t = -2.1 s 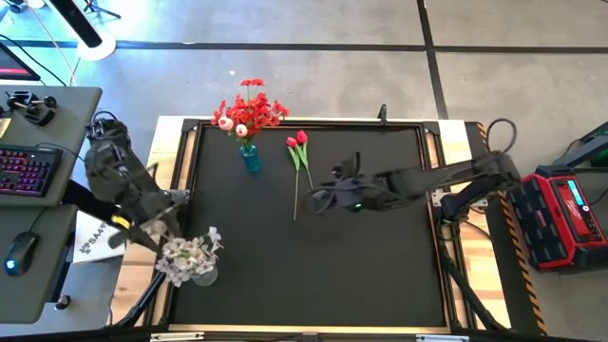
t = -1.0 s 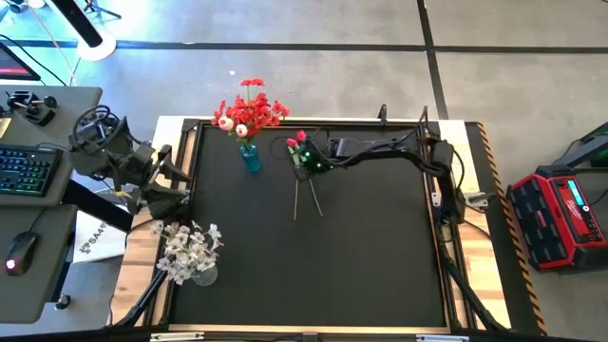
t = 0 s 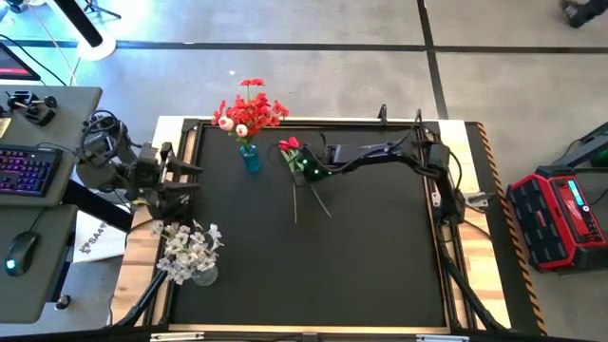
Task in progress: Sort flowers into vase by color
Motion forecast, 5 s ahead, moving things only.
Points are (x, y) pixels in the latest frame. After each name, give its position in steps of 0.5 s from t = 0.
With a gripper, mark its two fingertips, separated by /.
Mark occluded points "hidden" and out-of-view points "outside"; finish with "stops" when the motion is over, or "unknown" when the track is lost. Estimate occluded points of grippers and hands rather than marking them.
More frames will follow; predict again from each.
red tulip: (307, 174) (308, 141) (304, 130) (292, 152) (281, 174) (256, 188) (212, 191) (187, 201) (193, 221) (193, 231) (189, 234)
left gripper: (201, 186)/(204, 171) (204, 190)/(207, 173) (215, 193)/(216, 175) (238, 194)/(235, 177) (262, 194)/(254, 179) (258, 198)/(251, 185) (213, 205)/(213, 198) (187, 214)/(192, 211) (189, 228)/(193, 225) (187, 235)/(191, 232) (183, 238)/(187, 235)
right gripper: (306, 178)/(309, 174) (307, 157)/(308, 154) (304, 153)/(304, 150) (296, 173)/(296, 169) (288, 192)/(288, 189) (286, 205)/(286, 200) (292, 206)/(294, 197) (295, 204)/(299, 193) (295, 199)/(299, 190) stops

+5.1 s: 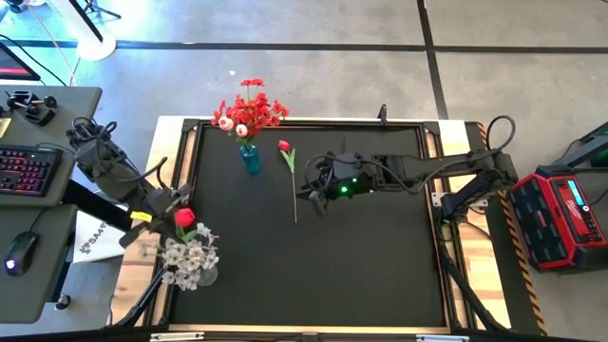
red tulip: (188, 235) (195, 236) (197, 225) (199, 226) (207, 218) (209, 207) (228, 213) (251, 224) (260, 228) stops
clear vase with white flowers: (190, 260) (191, 262) (189, 265) (167, 284) (146, 299) stops
left gripper: (182, 238)/(186, 236) (190, 242)/(193, 240) (191, 236)/(195, 233) (192, 236)/(196, 233) (200, 227)/(203, 225) (205, 218)/(207, 215) (215, 218)/(217, 214) (226, 219)/(228, 215) (220, 229)/(224, 223) (202, 245)/(211, 235) (184, 261)/(197, 247)
right gripper: (294, 196)/(299, 187) (294, 196)/(299, 187) (294, 196)/(299, 187) (294, 197)/(299, 188) (295, 198)/(299, 189) (280, 221)/(284, 210) (277, 231)/(281, 218) (278, 235)/(282, 220) (267, 244)/(269, 228) (247, 257)/(248, 238) (228, 270)/(227, 249)

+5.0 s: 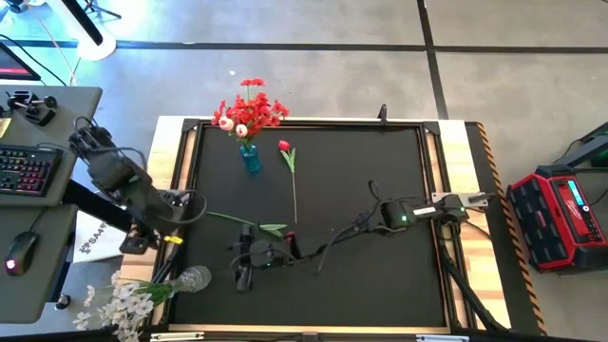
clear vase with white flowers: (145, 299) (145, 299) (145, 299) (145, 299) (145, 299) (145, 299) (144, 299) (146, 297) (170, 294) (189, 289) (196, 285)
left gripper: (184, 261)/(197, 247) (186, 270)/(200, 257) (189, 278)/(204, 267) (187, 279)/(202, 279) (182, 273)/(197, 290) (179, 273)/(194, 293) (177, 273)/(190, 292) (180, 269)/(191, 285) (197, 267)/(209, 282) (212, 261)/(224, 276) (217, 258)/(229, 272)
right gripper: (228, 270)/(227, 249) (229, 269)/(228, 249) (230, 269)/(229, 249) (243, 258)/(244, 234) (279, 222)/(278, 194) (310, 190)/(300, 164) (316, 184)/(304, 160) (317, 180)/(306, 156) (320, 170)/(321, 145) (333, 166)/(339, 138) (313, 217)/(317, 192)

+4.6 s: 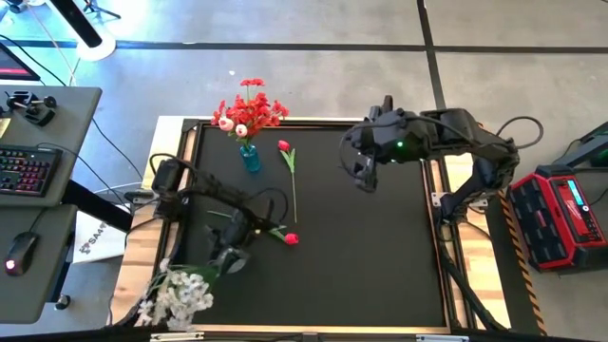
clear vase with white flowers: (192, 288) (197, 284) (201, 284) (201, 286) (202, 287) (207, 286) (203, 285) (199, 284) (204, 285) (228, 282) (244, 287)
left gripper: (215, 259)/(226, 274) (218, 257)/(230, 272) (220, 256)/(231, 271) (219, 258)/(231, 272) (220, 258)/(231, 273) (224, 256)/(236, 270) (223, 254)/(235, 268) (221, 254)/(233, 269) (226, 254)/(237, 268) (242, 252)/(256, 262) (255, 253)/(271, 260)
right gripper: (339, 167)/(344, 139) (307, 229)/(310, 206) (272, 267)/(275, 245) (246, 273)/(250, 250) (244, 276)/(248, 253) (244, 275)/(249, 251) (237, 268)/(241, 246) (236, 267)/(239, 246) (238, 264)/(241, 243) (276, 272)/(276, 249) (279, 280)/(280, 256)

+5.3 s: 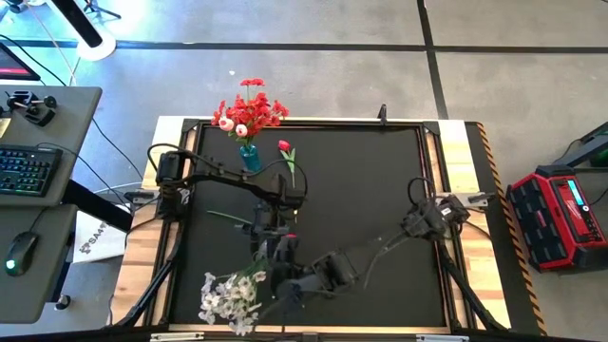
clear vase with white flowers: (241, 290) (242, 291) (246, 291) (263, 271) (271, 258) (269, 253) stops
left gripper: (254, 254)/(270, 261) (259, 256)/(275, 264) (263, 257)/(279, 265) (280, 240)/(292, 250) (288, 232)/(298, 242) (279, 225)/(293, 230) (266, 218)/(283, 209) (251, 237)/(258, 211) (237, 247)/(239, 219) (233, 245)/(234, 218) (229, 244)/(230, 216)
right gripper: (267, 276)/(267, 254) (261, 265)/(261, 246) (268, 266)/(268, 246) (292, 245)/(290, 221) (334, 233)/(333, 201) (342, 227)/(340, 197) (334, 215)/(334, 189) (297, 230)/(295, 207) (290, 241)/(283, 219) (296, 243)/(285, 226) (294, 241)/(285, 228)

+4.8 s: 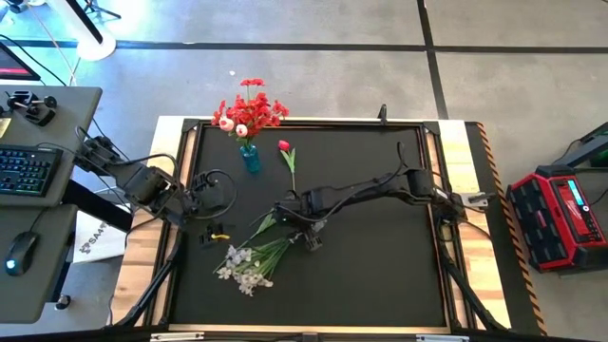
clear vase with white flowers: (269, 253) (258, 251) (244, 248) (210, 229) (187, 221) (194, 219) (202, 217) (207, 223) (211, 233) (211, 240) (212, 245)
left gripper: (230, 244)/(231, 217) (228, 243)/(229, 216) (219, 203)/(215, 177) (166, 155)/(173, 127) (87, 90)/(108, 62) (126, 121)/(141, 91) (165, 152)/(173, 120) (183, 167)/(189, 134) (188, 172)/(194, 139) (190, 177)/(197, 144) (196, 190)/(206, 156)
right gripper: (296, 242)/(286, 228) (290, 240)/(284, 229) (277, 243)/(274, 232) (255, 231)/(251, 218) (236, 227)/(233, 212) (230, 234)/(230, 219) (225, 240)/(226, 225) (226, 246)/(228, 232) (231, 253)/(232, 238) (232, 260)/(234, 245) (234, 266)/(237, 248)

